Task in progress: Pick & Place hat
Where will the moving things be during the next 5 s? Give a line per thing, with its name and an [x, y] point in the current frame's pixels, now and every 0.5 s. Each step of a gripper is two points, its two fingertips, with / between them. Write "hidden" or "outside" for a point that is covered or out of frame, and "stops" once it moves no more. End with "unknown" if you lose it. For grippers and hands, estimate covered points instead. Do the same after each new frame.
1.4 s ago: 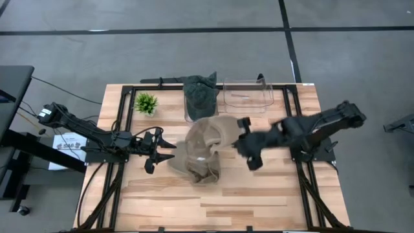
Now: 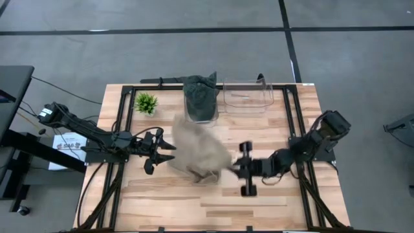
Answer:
tan baseball cap: [200, 148] [214, 137] [228, 127] [233, 122] [215, 152] [197, 182] [192, 187] [190, 177] [190, 170] stops
robot's left gripper: [177, 150]/[175, 157] [177, 150]/[175, 157] [177, 150]/[175, 157] [177, 150]/[175, 157] [174, 153]/[171, 161] [177, 138]/[178, 146] [190, 128]/[193, 136] [213, 138]/[214, 147] [223, 151]/[223, 161] [215, 163]/[212, 174] [212, 131]/[214, 140]
robot's right gripper: [226, 168]/[226, 167] [228, 129]/[228, 129] [256, 106]/[256, 106] [259, 145]/[259, 145] [230, 159]/[229, 159] [227, 187]/[227, 187] [220, 189]/[220, 189] [213, 180]/[213, 179] [208, 170]/[208, 169] [206, 160]/[206, 160] [207, 167]/[207, 167]

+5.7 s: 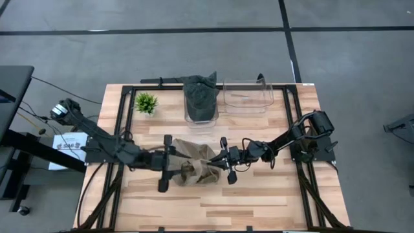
tan baseball cap: [191, 167] [189, 168] [182, 177] [180, 175] [177, 174] [174, 170] [186, 168] [190, 163] [194, 158] [200, 174] [205, 189]
robot's left gripper: [192, 160]/[190, 170] [202, 151]/[203, 161] [203, 133]/[205, 142] [211, 157]/[209, 167] [207, 159]/[206, 169] [196, 134]/[197, 144] [175, 112]/[179, 121] [178, 127]/[180, 137] [178, 139]/[178, 149] [172, 156]/[171, 165] [172, 158]/[170, 167]
robot's right gripper: [207, 163]/[207, 163] [205, 173]/[205, 173] [204, 190]/[204, 190] [201, 181]/[201, 181] [200, 179]/[200, 179] [200, 178]/[200, 178] [216, 171]/[216, 170] [222, 162]/[222, 162] [221, 169]/[221, 169] [223, 172]/[223, 172] [235, 186]/[234, 186]

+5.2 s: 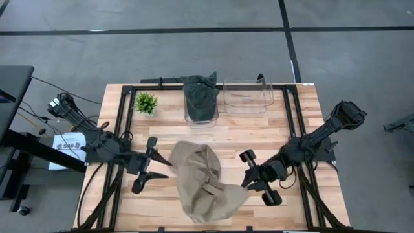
tan baseball cap: [208, 195] [208, 191] [209, 186] [210, 183] [210, 181] [208, 178] [208, 161] [199, 145] [197, 155] [195, 159] [193, 162]
robot's left gripper: [173, 165]/[170, 175] [194, 150]/[190, 161] [205, 143]/[202, 153] [201, 156]/[195, 165] [196, 167]/[189, 176] [194, 169]/[194, 170] [187, 160]/[187, 160] [177, 150]/[177, 150] [174, 158]/[174, 158] [174, 163]/[174, 163] [173, 168]/[173, 168]
robot's right gripper: [241, 190]/[241, 190] [243, 182]/[243, 182] [237, 171]/[236, 170] [235, 170]/[234, 169] [231, 166]/[230, 165] [229, 167]/[228, 166] [223, 165]/[221, 159] [215, 164]/[212, 155] [221, 176]/[217, 170] [227, 194]/[223, 187] [216, 168]/[214, 161]

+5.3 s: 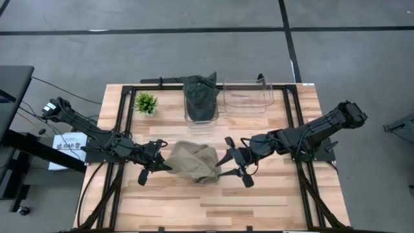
tan baseball cap: [191, 164] [191, 164] [190, 164] [190, 164] [190, 165] [189, 166] [195, 166] [210, 166] [227, 162] [240, 137] [244, 114]
robot's left gripper: [173, 168]/[173, 168] [173, 168]/[173, 168] [173, 168]/[173, 168] [173, 168]/[173, 168] [173, 168]/[173, 168] [174, 166]/[172, 170] [174, 165]/[172, 172] [175, 165]/[172, 171] [175, 164]/[172, 170] [177, 155]/[175, 162] [177, 154]/[175, 162]
robot's right gripper: [219, 175]/[215, 167] [218, 175]/[215, 167] [212, 178]/[209, 169] [210, 174]/[208, 167] [209, 171]/[208, 169] [209, 172]/[209, 171] [210, 172]/[210, 171] [214, 173]/[214, 172] [233, 158]/[233, 157] [243, 127]/[243, 126] [247, 99]/[248, 98]

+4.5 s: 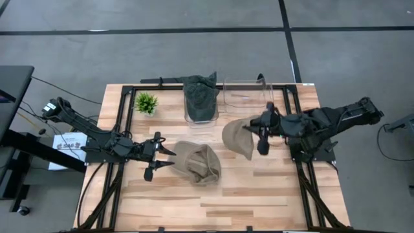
tan baseball cap: [240, 137] [244, 114] [248, 101] [249, 95] [251, 94] [255, 94] [259, 94] stops
robot's left gripper: [177, 155]/[175, 162] [177, 154]/[175, 162] [177, 154]/[175, 161] [181, 152]/[180, 159] [184, 143]/[183, 150] [183, 139]/[183, 146] [184, 130]/[184, 137] stops
robot's right gripper: [243, 127]/[243, 126] [247, 99]/[248, 98] [250, 90]/[250, 89] [256, 79]/[256, 79] [254, 82]/[254, 81] [259, 90]/[260, 89] [263, 86]/[263, 86] [267, 83]/[267, 83] [266, 85]/[267, 84] [259, 89]/[263, 86] [260, 88]/[266, 82]

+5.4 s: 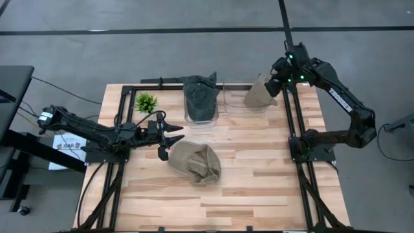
robot's left gripper: [184, 128]/[185, 135] [184, 128]/[185, 135] [185, 134]/[184, 141] [184, 138]/[183, 145] [186, 140]/[185, 147] [193, 158]/[192, 164] [183, 180]/[181, 186] [183, 170]/[181, 176] [179, 168]/[178, 175] [177, 165]/[177, 171] [177, 162]/[177, 168]
robot's right gripper: [264, 85]/[270, 79] [260, 94]/[264, 84] [246, 113]/[249, 102] [239, 138]/[241, 127] [236, 159]/[239, 148] [235, 162]/[237, 151] stops

